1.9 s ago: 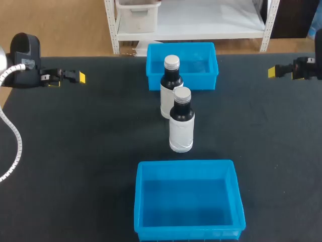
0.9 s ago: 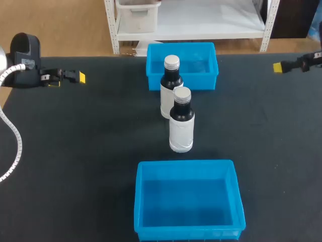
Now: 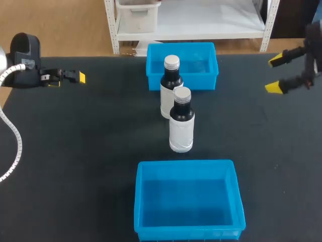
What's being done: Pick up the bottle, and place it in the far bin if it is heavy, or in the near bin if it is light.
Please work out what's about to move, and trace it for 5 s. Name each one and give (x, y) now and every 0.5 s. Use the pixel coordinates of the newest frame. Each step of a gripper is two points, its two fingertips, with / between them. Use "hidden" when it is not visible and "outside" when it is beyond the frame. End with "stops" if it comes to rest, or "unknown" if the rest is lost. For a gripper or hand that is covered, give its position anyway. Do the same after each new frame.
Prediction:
dark bottle with white label and cap: (182, 121) (182, 121) (182, 121) (182, 121) (182, 121) (182, 121) (182, 121) (182, 121) (182, 121) (186, 119) (204, 106)
robot's right gripper: (267, 88)/(270, 65) (248, 101)/(242, 80) (223, 105)/(216, 86) (203, 115)/(199, 95) (187, 116)/(184, 96) (180, 117)/(178, 97) (177, 118)/(175, 98) (176, 114)/(175, 102) (176, 112)/(175, 102) (179, 110)/(178, 100) (195, 96)/(194, 86)

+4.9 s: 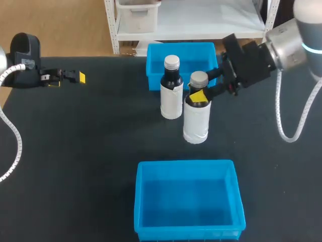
dark bottle with white label and cap: (197, 108) (230, 98) (260, 86) (277, 68) (271, 48) (244, 28) (219, 32) (194, 36) (173, 40) (168, 46) (164, 51)
robot's right gripper: (191, 98)/(190, 88) (224, 93)/(220, 83) (255, 76)/(255, 67) (279, 56)/(281, 48) (270, 31)/(272, 24) (239, 12)/(240, 5) (204, 14)/(205, 6) (180, 24)/(181, 16) (165, 31)/(167, 23) (159, 35)/(161, 26) (158, 43)/(160, 35)

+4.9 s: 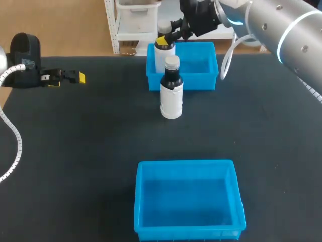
robot's right gripper: (158, 41)/(160, 34) (158, 44)/(161, 35) (171, 38)/(177, 24) (223, 32)/(223, 19) (238, 43)/(233, 30) (219, 65)/(213, 52) (199, 74)/(195, 59) (181, 80)/(180, 63) (173, 83)/(173, 66) (167, 83)/(167, 67) (167, 79)/(167, 70)

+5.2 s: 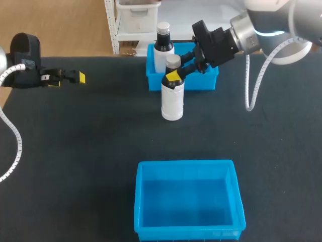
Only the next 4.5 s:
dark bottle with white label and cap: (173, 89) (193, 78) (224, 70) (256, 75) (267, 94) (255, 121) (216, 152) (189, 169) (172, 183) (167, 186)
robot's right gripper: (168, 78)/(167, 70) (178, 68)/(178, 60) (220, 56)/(222, 49) (263, 54)/(265, 46) (286, 63)/(286, 54) (251, 106)/(250, 92) (210, 141)/(209, 125) (186, 160)/(182, 144) (166, 176)/(161, 161) (161, 180)/(156, 165)

